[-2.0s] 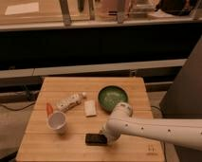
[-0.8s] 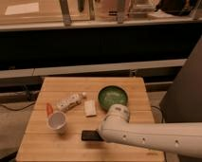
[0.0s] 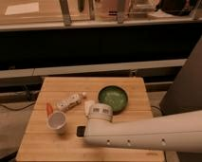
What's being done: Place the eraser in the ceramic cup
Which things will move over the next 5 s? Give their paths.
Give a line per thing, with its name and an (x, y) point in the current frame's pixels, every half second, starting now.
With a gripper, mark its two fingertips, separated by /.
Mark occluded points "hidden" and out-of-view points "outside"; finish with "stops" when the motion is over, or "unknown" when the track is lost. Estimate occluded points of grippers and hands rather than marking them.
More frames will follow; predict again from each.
black eraser: (89, 131) (85, 128) (83, 124) (82, 121) (80, 119) (78, 117) (76, 116) (75, 116) (75, 115) (74, 114) (72, 114)
robot's right gripper: (97, 132)/(95, 130) (94, 129)/(92, 127) (93, 124)/(90, 122) (92, 121)/(89, 119) (91, 118)/(88, 116) (87, 117)/(85, 115) (85, 115)/(83, 114) (84, 115)/(82, 113) (83, 114)/(81, 112) (83, 113)/(81, 111) (82, 113)/(80, 111)

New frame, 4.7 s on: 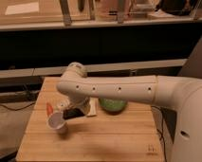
black eraser: (74, 113) (71, 114) (68, 115) (64, 118) (62, 119) (61, 120) (61, 121) (61, 120) (61, 119) stops
robot's right gripper: (83, 112)/(81, 111) (80, 113)/(78, 112) (77, 115)/(75, 114) (74, 118)/(72, 116) (72, 118)/(69, 117) (71, 117)/(68, 116) stops

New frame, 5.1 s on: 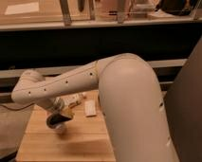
black eraser: (59, 119) (58, 120) (57, 121) (56, 121) stops
robot's right gripper: (69, 117)/(67, 115) (67, 117)/(65, 116) (66, 118)/(64, 117) (69, 120)/(60, 115) (72, 122)/(56, 113) (71, 122)/(56, 113) (71, 122)/(53, 112) (77, 120)/(55, 109) (85, 120)/(63, 107) (88, 120)/(66, 106) (89, 119)/(67, 106)

